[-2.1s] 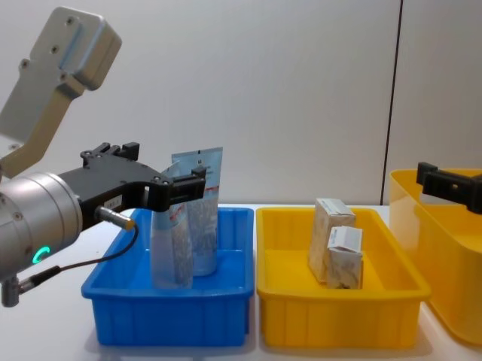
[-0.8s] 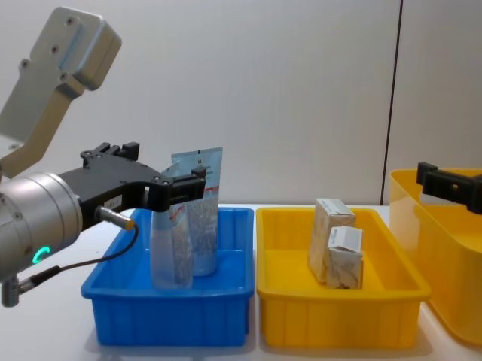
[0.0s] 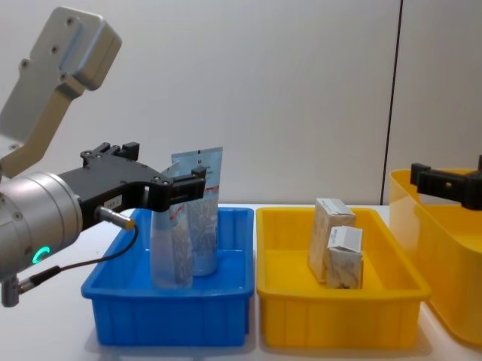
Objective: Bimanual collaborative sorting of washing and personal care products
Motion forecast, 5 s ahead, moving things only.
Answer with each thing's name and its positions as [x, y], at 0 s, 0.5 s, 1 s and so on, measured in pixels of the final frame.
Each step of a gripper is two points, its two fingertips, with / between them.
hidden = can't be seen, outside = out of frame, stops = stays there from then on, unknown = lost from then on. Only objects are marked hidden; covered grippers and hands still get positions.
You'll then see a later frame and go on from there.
small white carton: [345, 258] [345, 258] [345, 258] [345, 258] [344, 258] [340, 257] [337, 256] [332, 254] [327, 252] [349, 178] [372, 104]
right gripper: [415, 172]/[480, 161] [389, 200]/[452, 186] [360, 225]/[422, 208] [345, 240]/[408, 223] [331, 251]/[392, 235] [322, 257]/[376, 242] [313, 263]/[360, 249] [313, 260]/[351, 248] [316, 255]/[343, 245] [344, 175]/[369, 166] [372, 95]/[396, 87]

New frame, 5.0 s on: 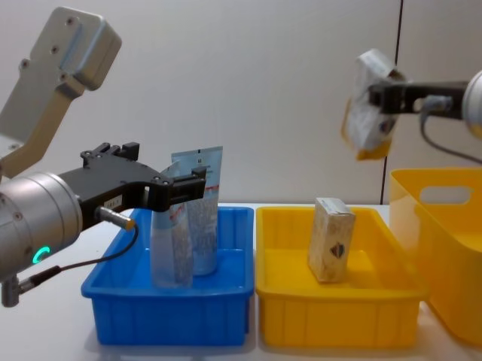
light blue cleanser tube: [171, 227] [171, 227] [171, 227] [171, 227] [171, 227] [171, 227] [171, 227] [171, 227] [171, 227] [169, 226] [161, 224]
left gripper: [133, 147]/[201, 172] [133, 147]/[201, 172] [133, 147]/[201, 172] [133, 147]/[201, 172] [133, 147]/[201, 172] [126, 149]/[194, 173] [116, 160]/[183, 183] [118, 183]/[181, 202] [121, 200]/[178, 220] [131, 207]/[183, 227] [141, 212]/[180, 225]

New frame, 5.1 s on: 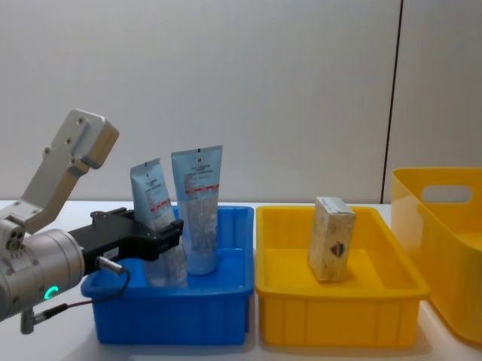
light blue cleanser tube: [160, 224] [157, 224] [156, 213] [151, 160] [145, 106] [171, 51] [210, 26] [231, 23] [246, 26] [273, 26] [280, 31]
left gripper: [143, 213]/[179, 225] [149, 215]/[175, 223] [150, 205]/[171, 211] [143, 149]/[166, 155] [136, 94]/[161, 100] [162, 34]/[187, 40] [201, 6]/[225, 12] [222, 5]/[245, 11] [236, 11]/[259, 17] [265, 7]/[288, 12] [274, 10]/[298, 16]
right gripper: outside outside outside outside outside [471, 183]/[480, 169] [440, 138]/[480, 122] [396, 111]/[450, 92] [347, 96]/[395, 72] [300, 115]/[339, 77] [283, 127]/[318, 80]

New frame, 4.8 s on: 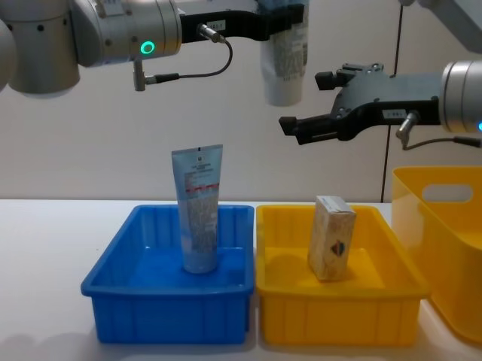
light blue cleanser tube: [283, 28] [276, 35] [273, 41] [280, 36] [288, 33] [296, 34] [303, 34] [308, 30] [312, 29] stops
left gripper: [276, 8]/[300, 13] [271, 14]/[294, 22] [268, 18]/[291, 28] [276, 13]/[299, 21] [283, 10]/[307, 17] [292, 10]/[315, 16] [300, 10]/[323, 16] [305, 5]/[328, 11] [308, 4]/[331, 9] stops
right gripper: [283, 125]/[319, 80] [282, 129]/[317, 80] [285, 125]/[325, 80] [287, 122]/[329, 83] [287, 119]/[331, 84] [284, 114]/[329, 81] [282, 109]/[328, 77] [285, 101]/[332, 73] [282, 98]/[330, 70] [275, 93]/[322, 65] [280, 86]/[312, 69]

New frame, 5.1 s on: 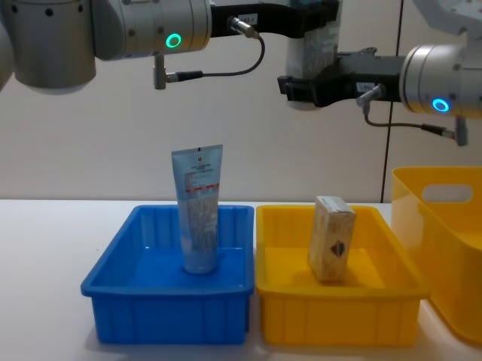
light blue cleanser tube: [315, 32] [313, 32] [312, 32] [333, 38] [386, 49] [446, 62] [475, 86] [480, 101] [477, 131] [464, 200] hidden
left gripper: [311, 4]/[334, 9] [304, 2]/[341, 11] [297, 0]/[348, 12] [293, 0]/[351, 13] stops
right gripper: [281, 84]/[310, 69] [280, 84]/[310, 69] [279, 84]/[309, 69] [301, 91]/[330, 76] [355, 103]/[384, 88] [416, 115]/[444, 102] [452, 137]/[476, 123] [470, 151]/[480, 136] [480, 153]/[480, 138] outside [480, 156]/[480, 132]

